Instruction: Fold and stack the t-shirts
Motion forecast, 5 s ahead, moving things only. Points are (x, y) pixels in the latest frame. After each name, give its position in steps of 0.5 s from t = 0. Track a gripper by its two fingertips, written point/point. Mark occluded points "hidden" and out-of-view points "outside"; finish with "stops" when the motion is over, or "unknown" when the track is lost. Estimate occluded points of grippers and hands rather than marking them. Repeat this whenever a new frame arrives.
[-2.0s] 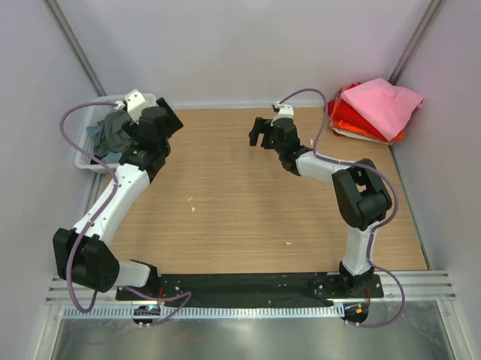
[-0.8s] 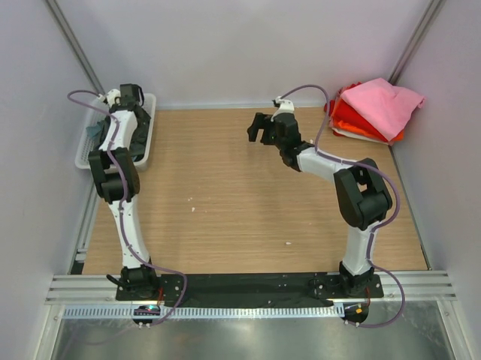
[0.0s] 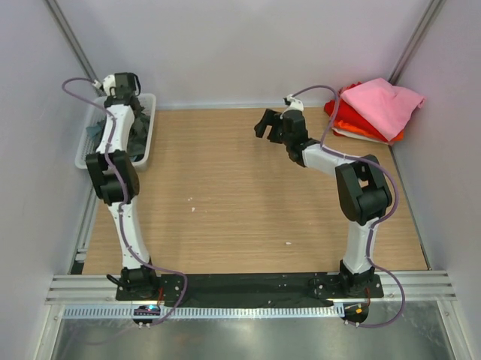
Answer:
dark grey-green t-shirt: (126, 129) (174, 79) (224, 134) (239, 150) (239, 150) (240, 149) (240, 149) (242, 163) (239, 173) stops
robot's left gripper: (133, 116)/(134, 116) (161, 48)/(173, 42) (172, 150)/(198, 144) (204, 172)/(223, 166) (243, 175)/(261, 173) (259, 167)/(276, 169) (264, 168)/(264, 168) (247, 126)/(247, 126) (241, 147)/(242, 147) (239, 162)/(239, 162) (240, 161)/(241, 161)
robot's right gripper: (256, 127)/(276, 131) (282, 130)/(301, 139) (292, 123)/(310, 133) (281, 127)/(298, 136) (288, 129)/(304, 139) (296, 128)/(311, 140) (298, 126)/(312, 139) (283, 129)/(295, 139) (254, 146)/(265, 144) (227, 166)/(242, 156) (221, 176)/(234, 167)

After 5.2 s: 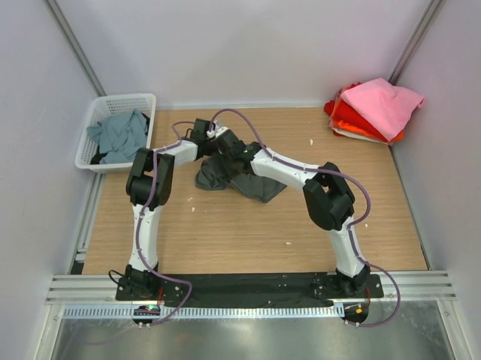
dark grey-green t-shirt: (240, 174) (242, 173) (250, 170) (259, 171) (265, 173) (253, 201) (246, 209) (245, 214) stops
robot's left gripper: (241, 161)/(241, 161) (242, 162)/(242, 162) (235, 163)/(236, 163) (227, 167)/(227, 167) (198, 146)/(199, 146) (140, 160)/(141, 160) (183, 160)/(183, 160) (200, 172)/(200, 171) stops
robot's right gripper: (227, 173)/(239, 166) (242, 171)/(242, 171) (306, 142)/(306, 142) (325, 163)/(326, 163) (342, 140)/(342, 140) (378, 127)/(378, 127) (328, 142)/(352, 154) (287, 180)/(305, 187) (272, 209)/(284, 213) (274, 213)/(286, 216) (275, 215)/(282, 217)

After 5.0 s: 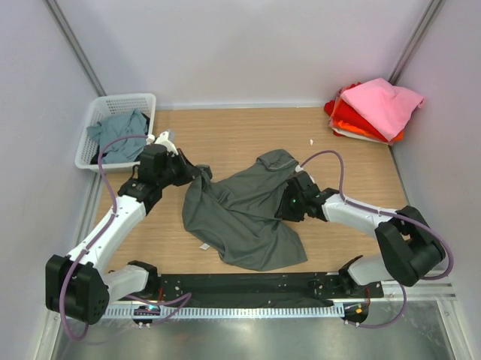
dark grey-green t-shirt: (244, 214) (242, 207) (226, 198) (247, 209) (268, 221) (258, 176) (254, 150) stops
robot's left gripper: (200, 171)/(200, 171) (191, 164)/(192, 164) (168, 148)/(169, 148) (117, 200)/(117, 201) (138, 114)/(139, 114) (194, 142)/(216, 138) (183, 160)/(207, 153) (198, 206)/(217, 198) (209, 212)/(219, 207) (213, 209)/(214, 209) (213, 210)/(213, 209)
robot's right gripper: (276, 215)/(282, 217) (283, 189)/(283, 189) (301, 177)/(301, 177) (400, 178)/(400, 178) (410, 108)/(410, 108) (316, 149)/(342, 154) (302, 150)/(327, 157) (301, 174)/(324, 183) (304, 177)/(325, 189) (323, 179)/(336, 194) (329, 174)/(333, 180)

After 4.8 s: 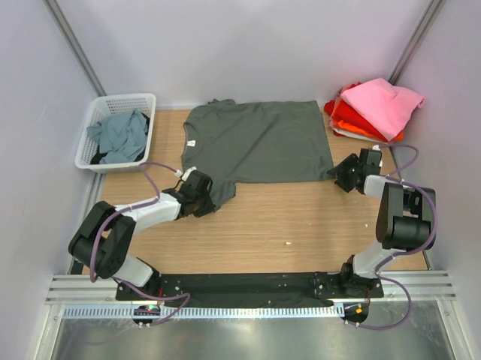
dark grey-green t-shirt: (254, 146) (254, 146) (253, 154) (252, 163) (252, 166) (252, 164) (252, 164) (252, 164) (252, 164) (252, 165) (251, 171)
robot's left gripper: (213, 210)/(213, 209) (211, 210)/(211, 210) (196, 211)/(197, 211) (188, 215)/(188, 215) (197, 180)/(197, 180) (196, 166)/(196, 166) (181, 148)/(201, 146) (168, 196)/(190, 186) (174, 208)/(194, 197) (181, 199)/(182, 199) (175, 199)/(176, 199)
robot's right gripper: (328, 172)/(335, 182) (329, 178)/(329, 178) (332, 187)/(332, 187) (330, 207)/(330, 207) (333, 178)/(333, 178) (329, 167)/(330, 167) (323, 153)/(337, 167) (324, 180)/(339, 195) (321, 187)/(332, 199) (325, 191)/(326, 192) (331, 198)/(332, 199)

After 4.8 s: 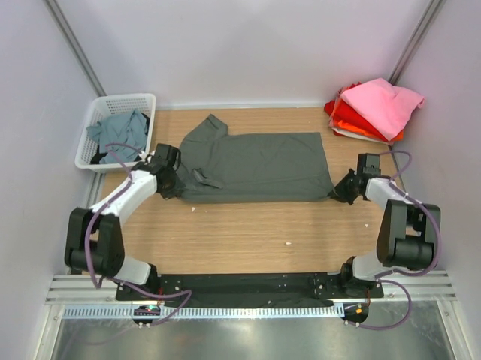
dark grey-green t-shirt: (252, 166) (248, 183) (248, 183) (248, 183) (248, 183) (248, 184) (248, 184) (248, 184) (248, 184) (250, 191) (250, 194)
robot's left gripper: (178, 195)/(178, 195) (165, 222)/(183, 211) (181, 141)/(196, 135) (194, 131)/(208, 128) (206, 132)/(206, 132) (210, 140)/(211, 140) (211, 141)/(212, 141) (205, 125)/(206, 125) (202, 134)/(202, 134) (197, 164)/(198, 164) (188, 179)/(189, 179)
robot's right gripper: (330, 195)/(331, 196) (326, 196)/(343, 214) (321, 162)/(341, 177) (312, 168)/(333, 180) (309, 163)/(330, 175) (309, 130)/(326, 139) (307, 140)/(315, 144) (312, 141)/(312, 141) (315, 143)/(315, 143) (322, 155)/(322, 155) (324, 163)/(325, 163)

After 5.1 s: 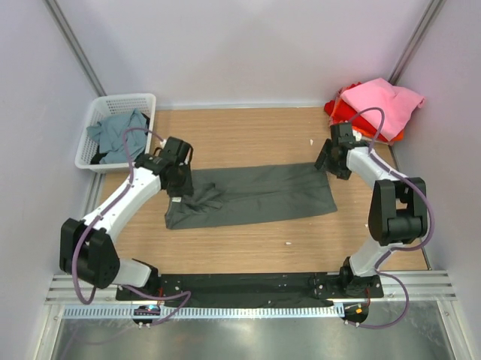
dark grey-green t-shirt: (250, 195) (250, 195) (252, 193) (252, 196) (249, 198) (249, 198) (249, 198) (250, 194) (253, 185) stops
robot's left gripper: (183, 195)/(192, 194) (178, 208)/(193, 204) (195, 203)/(198, 202) (216, 156)/(221, 155) (213, 117)/(236, 112) (189, 184)/(213, 179) (201, 204)/(223, 200) (204, 201)/(224, 197) (204, 200)/(225, 197) (204, 199)/(224, 195) (212, 220)/(232, 217)
robot's right gripper: (320, 168)/(337, 176) (304, 157)/(325, 166) (281, 181)/(300, 187) (253, 229)/(274, 229) (243, 183)/(267, 183) (246, 123)/(261, 125) (252, 129)/(266, 131) (256, 130)/(256, 130) (272, 123)/(273, 123) (264, 123)/(282, 128) (276, 179)/(298, 184)

